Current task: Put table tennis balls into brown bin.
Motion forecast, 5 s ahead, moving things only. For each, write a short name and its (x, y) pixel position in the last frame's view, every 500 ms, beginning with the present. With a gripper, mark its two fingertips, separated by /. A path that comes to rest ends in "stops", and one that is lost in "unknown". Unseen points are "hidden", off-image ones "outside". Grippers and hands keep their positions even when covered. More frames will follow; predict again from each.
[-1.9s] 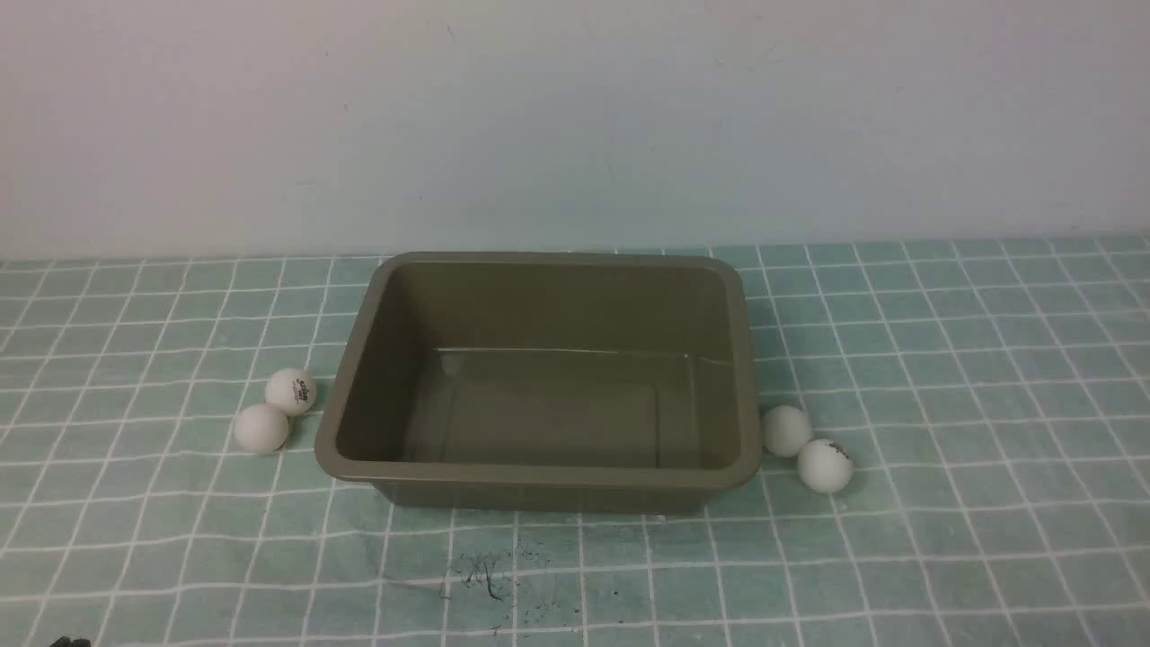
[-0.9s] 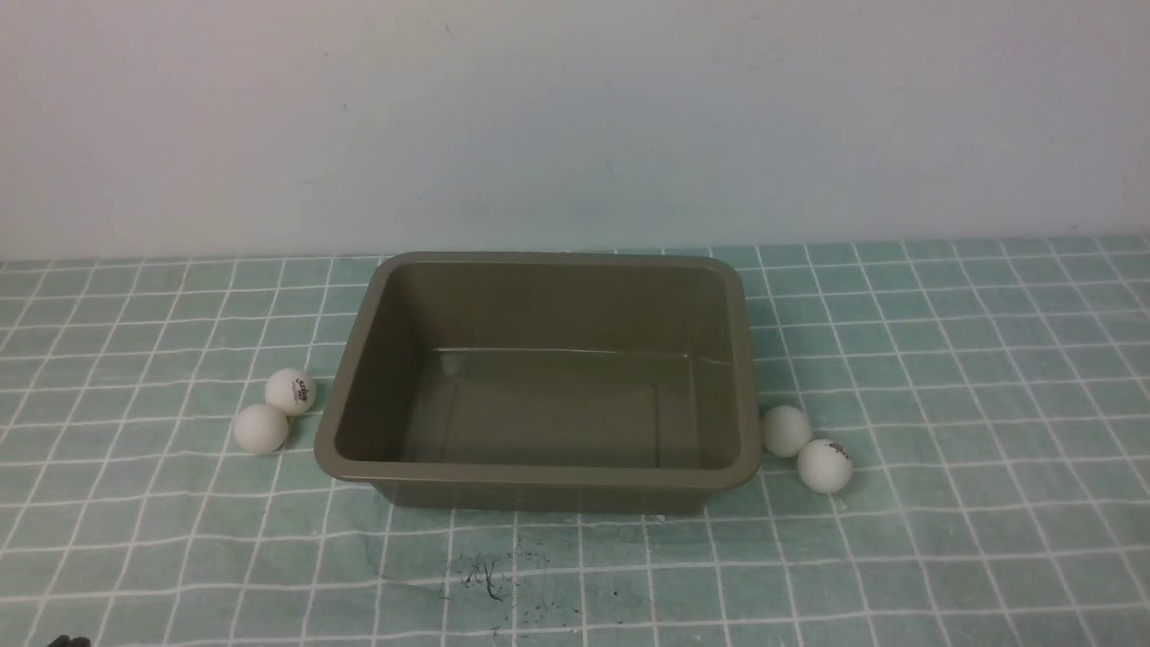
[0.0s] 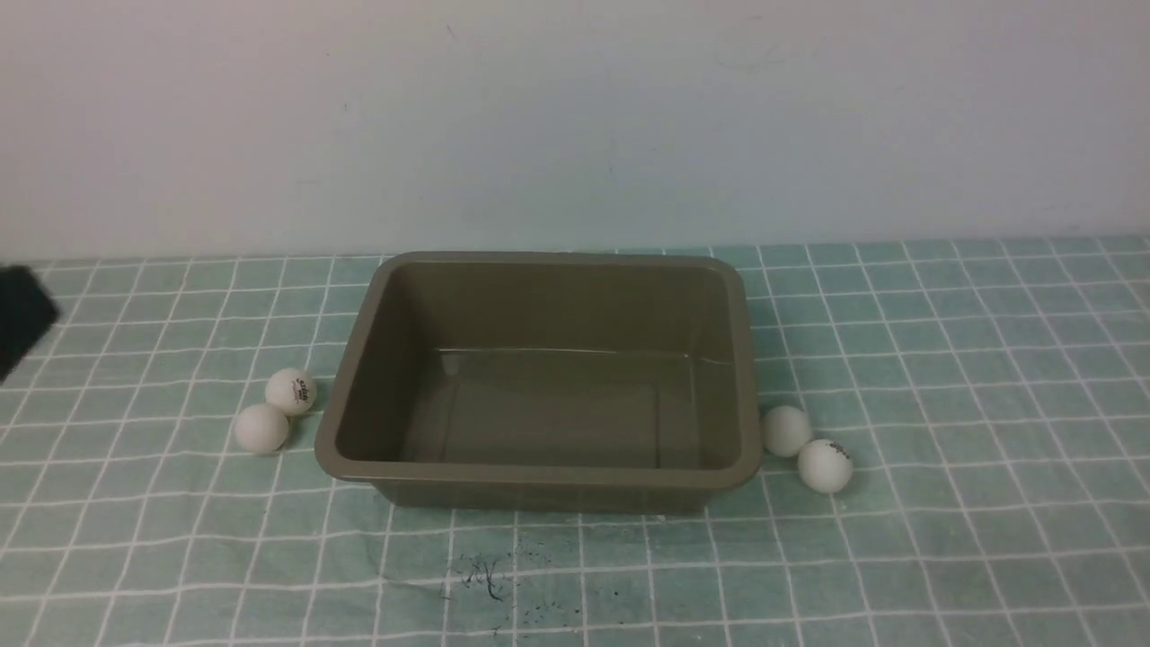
white table tennis ball: (262, 428) (262, 428) (262, 428) (256, 429) (237, 431) (350, 315) (496, 465) hidden (676, 473) stops
white table tennis ball: (291, 392) (291, 392) (291, 392) (291, 392) (291, 392) (291, 392) (291, 392) (291, 392) (287, 390) (262, 289) (381, 399)
white table tennis ball: (825, 465) (825, 465) (825, 465) (825, 465) (825, 465) (825, 465) hidden (607, 403) (585, 377) (537, 359) (520, 353)
robot's left gripper: outside (211, 401)/(211, 401) (221, 398)/(259, 396) (225, 403)/(297, 404) (232, 436)/(277, 437) (346, 301)/(391, 303) (429, 351)/(492, 352) (191, 269)/(191, 269) (263, 373)/(324, 368) (260, 290)/(301, 289) (440, 304)/(493, 318)
robot's right gripper: outside outside (1095, 516)/(1095, 516) (1097, 524)/(1097, 524) (1070, 443)/(1073, 443) (871, 435)/(918, 423) (802, 484)/(851, 467) (779, 327)/(827, 320) (661, 268)/(733, 250) (921, 307)/(926, 306) (768, 418)/(831, 417)

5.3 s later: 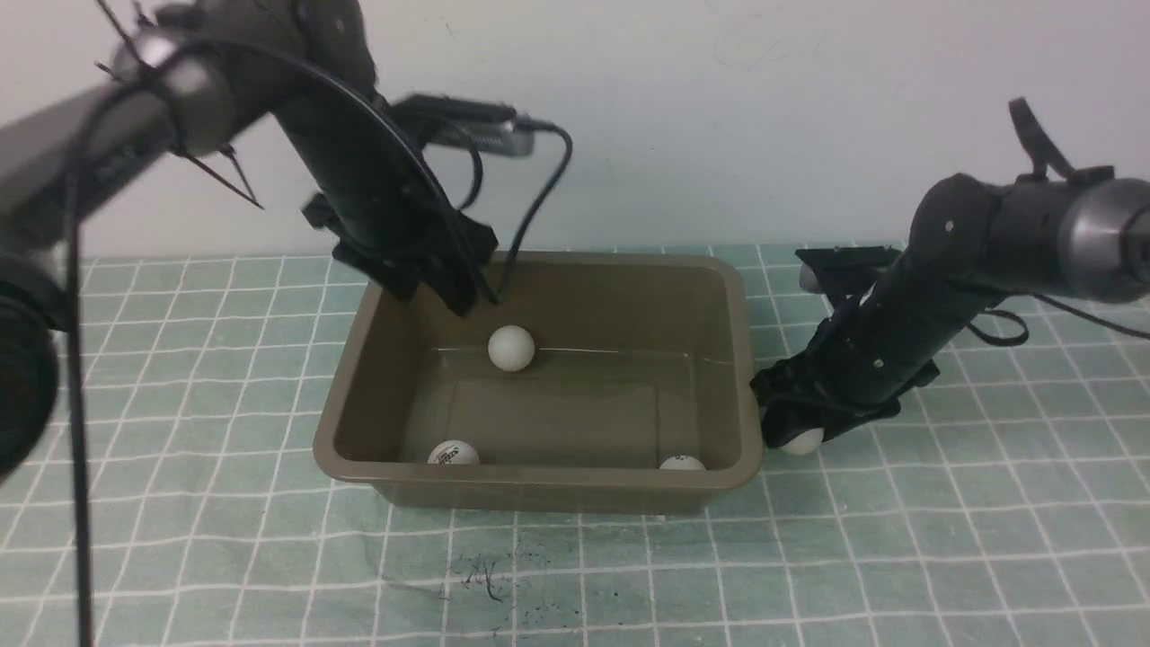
white table tennis ball: (453, 465) (470, 464) (489, 464) stops
white table tennis ball: (510, 349) (519, 353) (523, 356) (505, 356) (506, 357) (525, 359) (535, 359) stops
white table tennis ball: (798, 430) (724, 402) (616, 376) (554, 376) (534, 403) (538, 441) (547, 467) (564, 475) (584, 474) (606, 471) (610, 470)
robot's left gripper: (420, 291)/(466, 303) (177, 171)/(177, 171) (85, 477)/(85, 477) (63, 422)/(63, 422) (65, 420)/(65, 420) outside outside outside outside stops
robot's right gripper: (773, 439)/(811, 436) (742, 228)/(789, 232) (635, 189)/(716, 169) outside outside outside outside outside outside outside outside

